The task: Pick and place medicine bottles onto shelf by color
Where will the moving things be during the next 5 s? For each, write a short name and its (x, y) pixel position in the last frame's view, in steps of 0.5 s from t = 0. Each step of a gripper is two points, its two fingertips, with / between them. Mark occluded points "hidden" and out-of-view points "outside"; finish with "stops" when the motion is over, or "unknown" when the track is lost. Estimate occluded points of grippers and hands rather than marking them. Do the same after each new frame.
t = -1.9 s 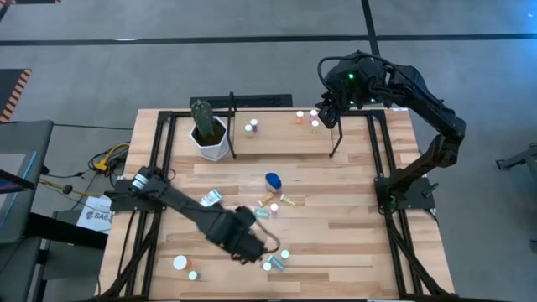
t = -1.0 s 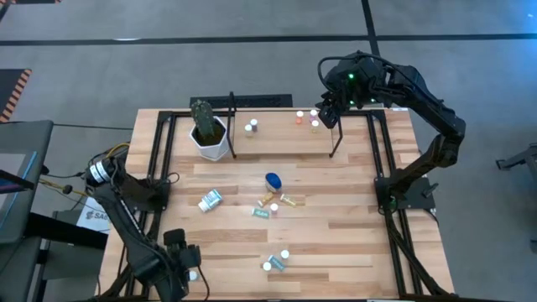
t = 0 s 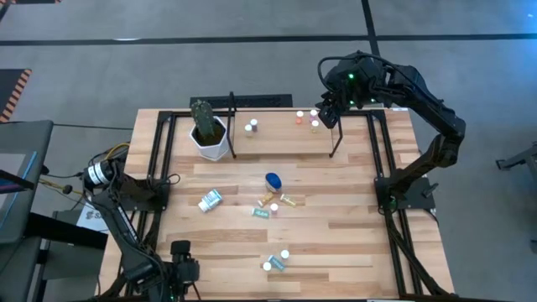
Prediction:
robot's left gripper: (195, 267)/(193, 282) (195, 267)/(193, 282) (196, 267)/(194, 282) (196, 269)/(195, 278) (204, 264)/(203, 270) (234, 234)/(234, 239) (252, 192)/(255, 196) (248, 172)/(249, 176) (242, 162)/(242, 166) (239, 165)/(239, 169) (243, 170)/(243, 175)

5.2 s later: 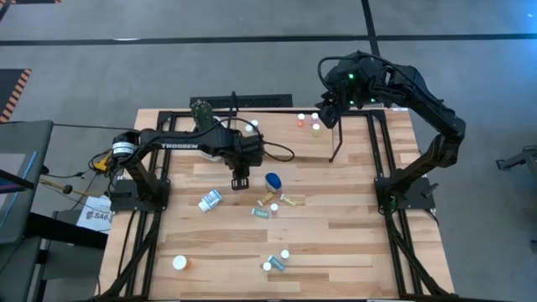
robot's left gripper: (246, 168)/(246, 173) (253, 155)/(252, 161) (257, 144)/(256, 150) (257, 142)/(256, 148) (254, 137)/(254, 143) (254, 135)/(254, 143) (254, 132)/(255, 140) (266, 154)/(265, 163) (272, 168)/(269, 179) (280, 173)/(275, 187) (281, 174)/(274, 186)

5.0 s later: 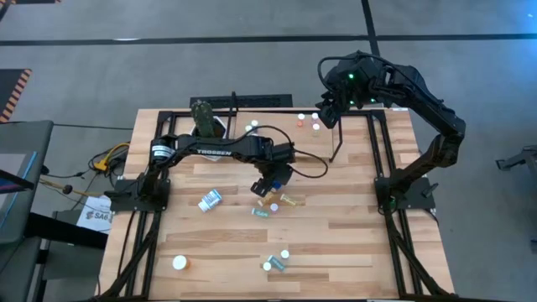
blue-lidded jar: (274, 182) (274, 182) (274, 179) hidden (274, 138) (271, 135) (270, 134) stops
robot's left gripper: (281, 174)/(274, 186) (277, 174)/(271, 184) (279, 171)/(274, 180) (282, 145)/(278, 153) (275, 132)/(271, 140) (271, 124)/(267, 132) (268, 130)/(264, 138) (269, 129)/(265, 137) (268, 126)/(264, 136) stops

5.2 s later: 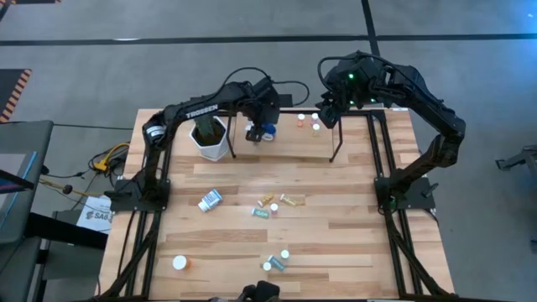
white bottle with blue label: (210, 200) (210, 200) (210, 200) (210, 200) (210, 200) (210, 200) (210, 200) (211, 199) (215, 204) (230, 201) (249, 196)
robot's left gripper: (269, 119)/(266, 131) (268, 134)/(269, 147) (233, 167)/(237, 181) (204, 196)/(213, 206) (194, 199)/(204, 208) (194, 198)/(202, 208) (200, 200)/(205, 209) (204, 198)/(209, 208) (208, 202)/(211, 209) (216, 222)/(219, 227) (251, 217)/(251, 219)

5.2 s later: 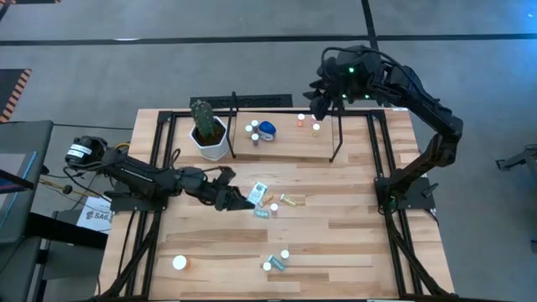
robot's left gripper: (256, 206)/(255, 207) (259, 200)/(256, 202) (259, 208)/(253, 211) (256, 216)/(249, 219) (255, 217)/(248, 220) (256, 215)/(249, 219) (255, 213)/(248, 216) stops
robot's right gripper: (303, 96)/(309, 87) (292, 148)/(288, 136) (285, 185)/(277, 173) (278, 182)/(269, 168) (274, 191)/(264, 175) (274, 191)/(264, 176) (274, 191)/(265, 172) (273, 196)/(264, 175) (274, 202)/(264, 181) (276, 205)/(265, 184) (269, 193)/(261, 173)

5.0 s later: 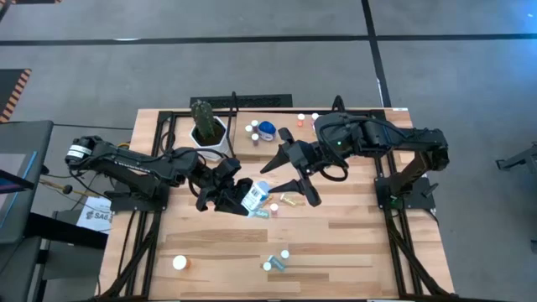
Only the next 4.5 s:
white bottle with blue label: (255, 197) (255, 197) (257, 198) (257, 199) (256, 201) (255, 204) (256, 204) (270, 196) (293, 170) (309, 142)
robot's left gripper: (256, 210)/(249, 213) (257, 211)/(250, 214) (259, 209)/(252, 213) (259, 208)/(253, 211) (257, 211)/(251, 214) (254, 215)/(247, 218) (255, 214)/(248, 216) (264, 193)/(256, 197) (270, 151)/(268, 165) (281, 124)/(287, 143)
robot's right gripper: (269, 193)/(261, 173) (267, 188)/(263, 177) (265, 181)/(261, 163) (282, 208)/(271, 184) (266, 209)/(256, 185) (259, 212)/(250, 191) (261, 211)/(255, 200) (278, 201)/(274, 190) (304, 161)/(304, 151) (317, 133)/(318, 125)

